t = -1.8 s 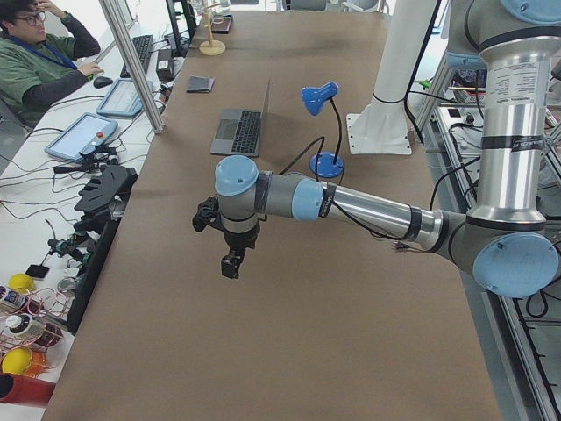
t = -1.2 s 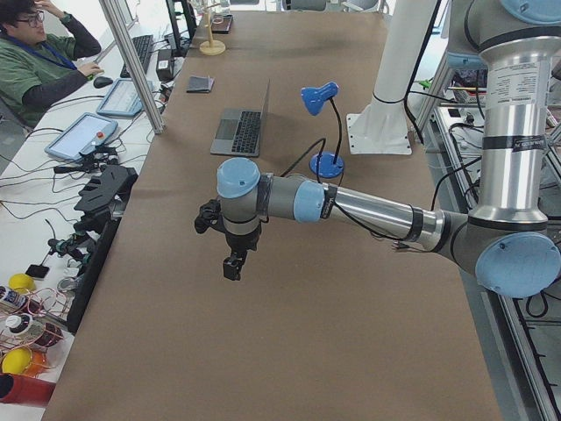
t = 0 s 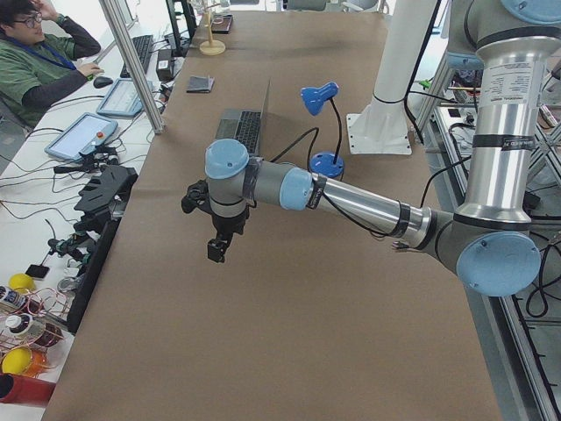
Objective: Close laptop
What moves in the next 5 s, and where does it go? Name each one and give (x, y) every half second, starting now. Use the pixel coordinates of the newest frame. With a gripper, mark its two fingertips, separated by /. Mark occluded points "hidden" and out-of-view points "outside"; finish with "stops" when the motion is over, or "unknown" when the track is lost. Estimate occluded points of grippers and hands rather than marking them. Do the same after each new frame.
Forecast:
robot's left gripper: (220, 259)/(238, 234) (202, 243)/(224, 221) (185, 241)/(210, 221) (186, 223)/(209, 202) (201, 208)/(221, 188) (236, 175)/(243, 161) (266, 134)/(266, 134) (280, 124)/(280, 124) (284, 121)/(284, 121) (282, 122)/(282, 122) (279, 120)/(279, 120)
robot's right gripper: (285, 14)/(283, 5) (276, 12)/(273, 3) (275, 12)/(270, 4) (275, 14)/(271, 8) (274, 25)/(273, 23) (280, 37)/(280, 37) (289, 42)/(289, 42) (296, 65)/(296, 65) (296, 76)/(296, 76) (292, 77)/(292, 77) (285, 79)/(285, 79)

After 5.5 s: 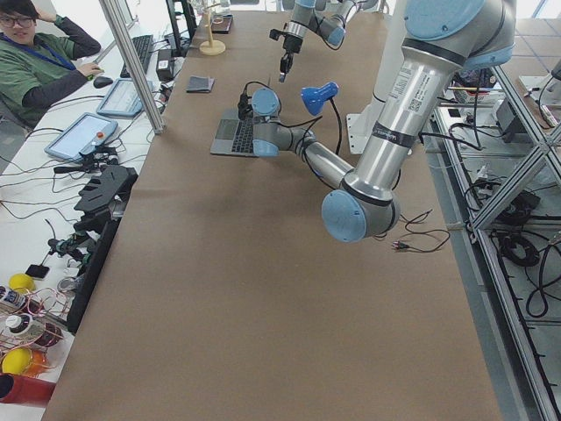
robot's left gripper: (270, 118)/(270, 118) (261, 117)/(261, 117) (257, 120)/(257, 120) (252, 120)/(252, 120) (243, 123)/(243, 123) (231, 129)/(231, 129) (217, 136)/(217, 136) (214, 135)/(214, 135) (218, 129)/(219, 126) (209, 162)/(216, 142) (199, 216)/(213, 195)
robot's right gripper: (281, 84)/(281, 84) (276, 84)/(276, 84) (266, 83)/(266, 83) (261, 83)/(261, 83) (253, 89)/(253, 89) (247, 94)/(247, 94) (240, 102)/(240, 102) (235, 100)/(235, 100) (238, 80)/(238, 80) (245, 59)/(246, 57) (263, 37)/(263, 29)

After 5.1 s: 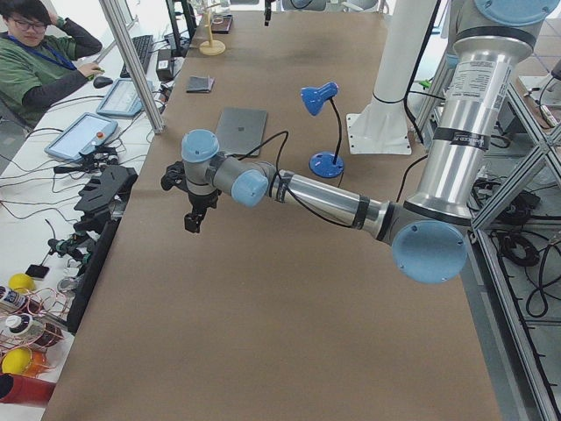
robot's left gripper: (197, 227)/(213, 206) (201, 264)/(218, 238) (224, 289)/(237, 260) (228, 289)/(241, 260) stops
robot's right gripper: (267, 32)/(266, 23) (282, 12)/(280, 3) (297, 12)/(295, 4) stops

